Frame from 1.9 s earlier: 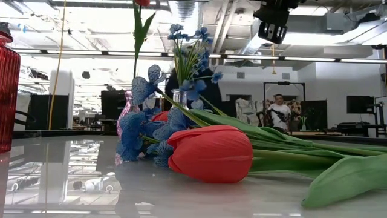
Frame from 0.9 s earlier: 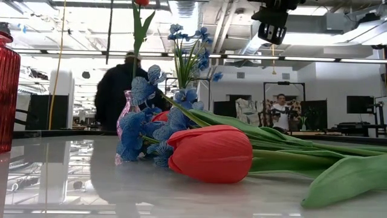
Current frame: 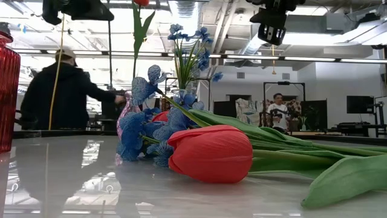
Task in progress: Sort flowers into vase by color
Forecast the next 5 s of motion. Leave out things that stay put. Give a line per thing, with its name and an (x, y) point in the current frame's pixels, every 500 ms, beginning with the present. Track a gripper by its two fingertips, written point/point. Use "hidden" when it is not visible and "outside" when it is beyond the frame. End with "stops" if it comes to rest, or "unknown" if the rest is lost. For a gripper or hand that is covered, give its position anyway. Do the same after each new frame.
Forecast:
orange tulip: (109, 27) (108, 15) (117, 11) (126, 6) hidden (101, 9) (105, 18) (112, 29) (115, 37) (115, 43) (115, 48)
robot's left gripper: (114, 16)/(114, 16) outside outside outside outside outside (108, 12)/(108, 12) (119, 28)/(119, 28) (123, 36)/(123, 35) (122, 39)/(124, 34) (115, 48)/(119, 43)

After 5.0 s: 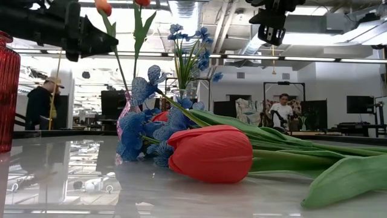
blue flower bunch: (197, 126) (197, 126) (197, 126) (197, 126) (197, 126) (197, 126) (196, 125) (194, 117) (192, 110) (192, 99) (197, 71)
red tulip: hidden hidden hidden hidden hidden hidden hidden hidden hidden (244, 118) (254, 93)
robot's left gripper: (115, 48)/(119, 43) (108, 57)/(108, 51) (106, 64)/(106, 58) (105, 67)/(105, 61) (104, 70)/(104, 63) (105, 69)/(105, 63) (104, 70)/(105, 63) (105, 71)/(105, 65) (105, 73)/(105, 67) (104, 74)/(104, 68) (104, 77)/(105, 71)
robot's right gripper: (252, 6)/(251, 23) (251, 11)/(250, 26) (242, 68)/(240, 78) (232, 121)/(229, 127) (229, 125)/(226, 130) (225, 118)/(220, 127) (219, 118)/(213, 123) (223, 146)/(217, 145) (221, 146)/(219, 146) (207, 108)/(207, 108) (213, 82)/(212, 84)

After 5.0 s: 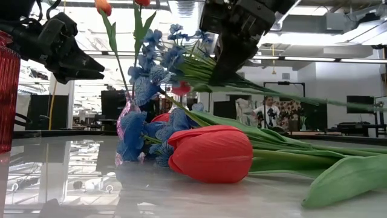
blue flower bunch: (197, 71) (198, 70) (197, 73) (200, 98) (201, 102) (201, 103) (202, 75) (219, 13) (230, 5) (196, 9) (184, 25)
red tulip: (254, 93) (254, 91) (254, 94) (254, 115) (254, 121) hidden hidden hidden hidden hidden hidden
robot's right gripper: (213, 82)/(212, 84) (213, 82)/(213, 84) (213, 86)/(212, 88) (213, 111)/(213, 112) (214, 116)/(214, 117) (214, 116)/(214, 117) (216, 87)/(215, 87) (219, 24)/(219, 25) outside (192, 1)/(193, 1) (180, 22)/(181, 22)

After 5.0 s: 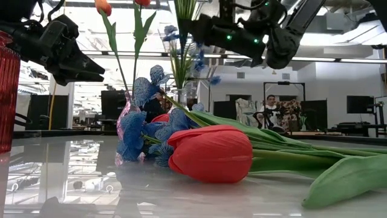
blue flower bunch: (184, 25) (183, 33) (181, 43) (180, 48) (180, 52) (181, 55) (183, 56) (186, 57) stops
robot's right gripper: (180, 22)/(181, 22) (178, 29)/(179, 30) (177, 45)/(177, 45) (176, 47)/(178, 48) (173, 58)/(178, 60) (180, 61)/(184, 63) (185, 67)/(190, 70) (195, 71)/(200, 74) (224, 72)/(228, 78) (230, 85)/(234, 94) (264, 68)/(255, 85)

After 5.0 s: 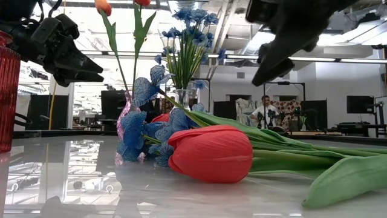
red tulip: (248, 132) (248, 132) (248, 132) (248, 132) (248, 132) (248, 132) (247, 132) (247, 133) (242, 125) (233, 113) (224, 101)
blue flower bunch: (190, 128) (190, 128) (190, 128) (190, 128) (190, 128) (190, 128) (190, 128) (190, 128) (189, 128) (186, 128) (183, 127)
robot's right gripper: (264, 68)/(255, 85) (290, 56)/(271, 74) (261, 53)/(253, 74) (313, 49)/(288, 74) (321, 139)/(297, 142) (340, 161)/(314, 160) (333, 160)/(319, 160) (327, 156)/(314, 156) (324, 156)/(315, 156) (318, 145)/(315, 145) (279, 119)/(277, 119)

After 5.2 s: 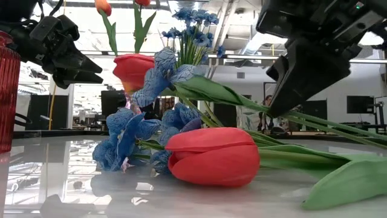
red tulip: hidden hidden hidden hidden hidden hidden hidden hidden hidden (184, 90) (154, 45)
red tulip: (221, 96) (199, 84) (190, 91) (190, 123) (190, 139) stops
robot's left gripper: (103, 80)/(102, 73) (103, 80)/(102, 73) (103, 80)/(102, 73) (103, 80)/(102, 73) (103, 80)/(102, 73) (103, 80)/(102, 73) (103, 80)/(102, 73) (103, 80)/(102, 73) (103, 80)/(102, 73) (106, 72)/(102, 64) (110, 50)/(102, 39)
robot's right gripper: (269, 115)/(268, 116) (230, 94)/(230, 94) (232, 103)/(231, 103) (235, 104)/(232, 106) (227, 111)/(227, 113) (239, 123)/(239, 124) (243, 150)/(243, 149) (243, 150)/(243, 150) (229, 136)/(229, 136) (200, 95)/(200, 95) (165, 32)/(165, 32)

